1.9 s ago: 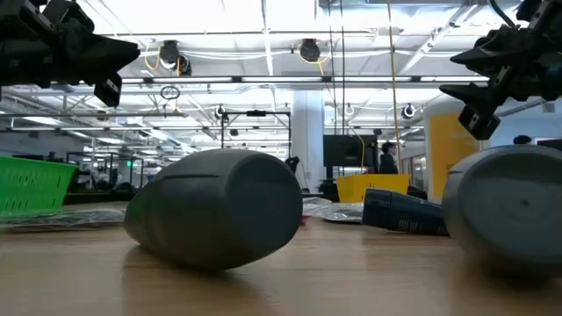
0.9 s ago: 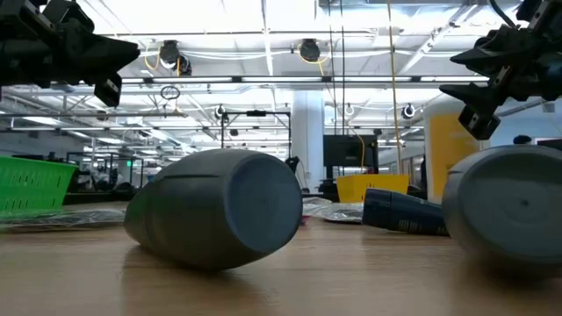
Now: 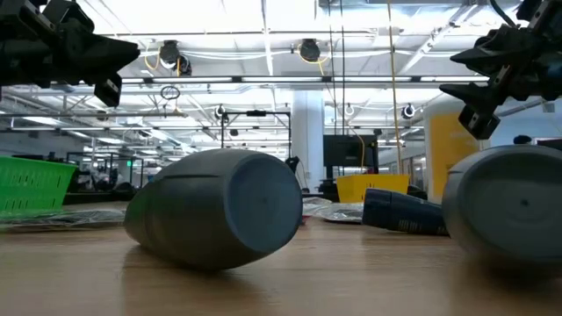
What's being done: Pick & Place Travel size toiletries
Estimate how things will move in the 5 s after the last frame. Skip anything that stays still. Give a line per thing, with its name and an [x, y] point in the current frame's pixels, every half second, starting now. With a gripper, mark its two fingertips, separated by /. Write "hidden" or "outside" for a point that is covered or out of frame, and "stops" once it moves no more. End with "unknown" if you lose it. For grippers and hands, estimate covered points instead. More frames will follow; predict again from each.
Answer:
robot's left gripper: [139, 48]/[137, 46] [144, 52]/[143, 51] [143, 23]/[142, 20] outside outside [193, 51]/[201, 33] [169, 127]/[186, 113] [157, 180]/[178, 172] [157, 217]/[180, 213] [162, 219]/[170, 219] [174, 161]/[180, 157]
robot's right gripper: [455, 91]/[445, 114] [446, 94]/[439, 118] [426, 93]/[425, 113] [426, 90]/[424, 110] [426, 90]/[424, 110] [426, 90]/[424, 110] [426, 90]/[424, 110] [426, 91]/[424, 110] [426, 91]/[425, 111] [426, 91]/[425, 111] [428, 66]/[424, 87]

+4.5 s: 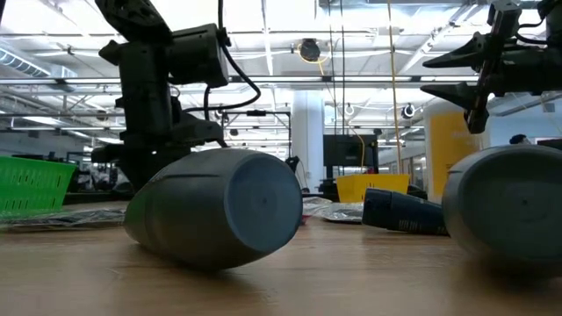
white toothpaste tube: hidden [178, 163] [70, 83] [7, 116] [5, 145] [2, 158] hidden hidden hidden hidden hidden
robot's left gripper: [162, 219]/[170, 219] [174, 161]/[180, 157] [45, 84]/[55, 78] outside outside outside outside [64, 88]/[92, 62] [124, 69]/[141, 46] [136, 77]/[153, 57] [140, 80]/[156, 60]
robot's right gripper: [426, 91]/[425, 111] [428, 66]/[424, 87] [413, 74]/[411, 94] [398, 57]/[396, 76] [382, 78]/[382, 96] [383, 79]/[382, 97] [386, 83]/[383, 96] [409, 110]/[405, 119] [394, 132]/[387, 137] [360, 166]/[354, 166] [359, 209]/[354, 205]

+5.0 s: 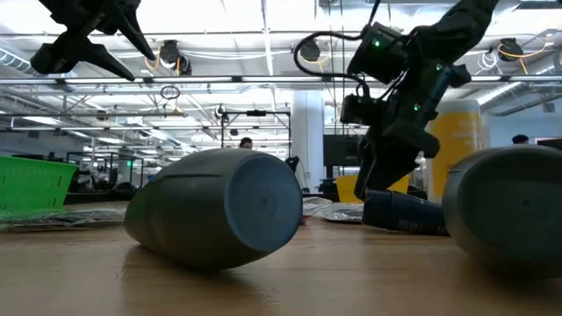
flat tan packet: hidden hidden [395, 154] [432, 117] [500, 93] [540, 108] hidden hidden hidden hidden hidden
robot's left gripper: [140, 80]/[156, 60] [140, 80]/[156, 61] [140, 80]/[156, 61] [145, 84]/[160, 66] [176, 80]/[187, 61] [217, 112]/[227, 93] [220, 131]/[229, 113] [217, 120]/[224, 105] [232, 163]/[236, 156] [228, 211]/[230, 211] [227, 210]/[227, 210]
robot's right gripper: [359, 209]/[354, 205] [361, 227]/[361, 224] [356, 201]/[356, 201] [374, 120]/[374, 120] [454, 111]/[454, 111] [494, 151]/[494, 151] [496, 184]/[496, 184] [477, 148]/[482, 158] [428, 88]/[432, 101] [424, 87]/[428, 99] [416, 79]/[419, 90]

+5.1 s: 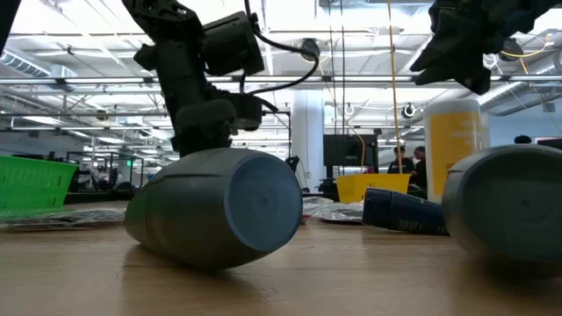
small white capped tube: hidden [194, 120] [82, 106] [7, 144] hidden hidden hidden hidden hidden hidden hidden
black item in clear plastic bag: [348, 213] [348, 213] [348, 213] [348, 213] [348, 213] [348, 213] [348, 213] [349, 204] [351, 182] [353, 160] [386, 140]
robot's left gripper: [226, 205]/[226, 205] [192, 114]/[192, 113] [65, 104]/[67, 103] outside outside outside [87, 86]/[113, 61] [121, 87]/[142, 65] [132, 91]/[150, 70] [137, 94]/[155, 75] [166, 79]/[179, 57]
robot's right gripper: [412, 77]/[414, 88] [385, 73]/[387, 83] [364, 97]/[365, 107] [358, 128]/[359, 137] [348, 145]/[351, 157] [360, 169]/[362, 178] [357, 197]/[358, 202] [358, 221]/[361, 227] [360, 231]/[361, 231] [348, 161]/[348, 161] [380, 86]/[380, 86]

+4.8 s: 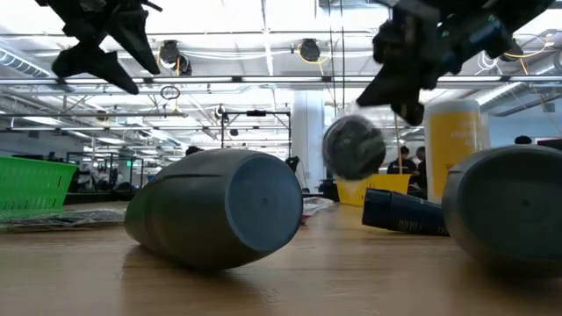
black item in clear plastic bag: [354, 147] [435, 129] [516, 112] [542, 135] [542, 144] [541, 142] hidden hidden hidden hidden hidden
robot's left gripper: [143, 94]/[161, 75] [177, 79]/[188, 59] [192, 88]/[199, 69] [222, 111]/[217, 94] [224, 93]/[212, 76] [221, 101]/[205, 83] [233, 124]/[208, 110] [233, 143]/[203, 140] [231, 202]/[200, 207] [215, 213]/[196, 215] [197, 182]/[186, 180]
robot's right gripper: [357, 110]/[357, 110] [432, 59]/[432, 59] [519, 61]/[519, 61] [519, 128]/[519, 128] [516, 144]/[519, 151] [506, 96]/[510, 111] [468, 24]/[468, 29] [464, 22]/[464, 22] [463, 21]/[463, 21] [443, 37]/[443, 37] [436, 31]/[436, 31]

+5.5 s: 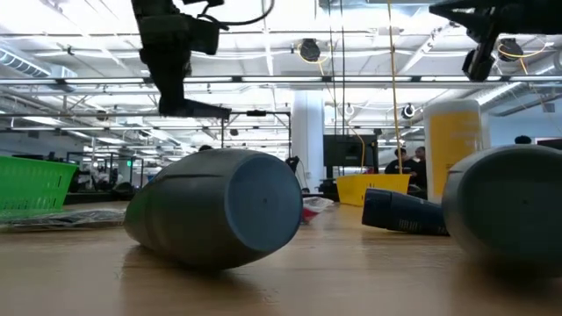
robot's left gripper: [183, 115]/[183, 111] [175, 120]/[182, 119] [182, 156]/[190, 155] [179, 175]/[188, 174] [176, 175]/[192, 174] [178, 160]/[200, 154] [186, 95]/[200, 83] [174, 76]/[183, 59] [170, 71]/[180, 54] [177, 69]/[187, 50] [178, 69]/[189, 51]
robot's right gripper: [433, 16]/[433, 16] [418, 7]/[418, 7] [403, 15]/[403, 15] [403, 38]/[403, 38] [401, 38]/[401, 38] outside [335, 29]/[335, 29] [317, 112]/[317, 112] [314, 150]/[314, 150] [314, 174]/[314, 173] [320, 216]/[319, 209]

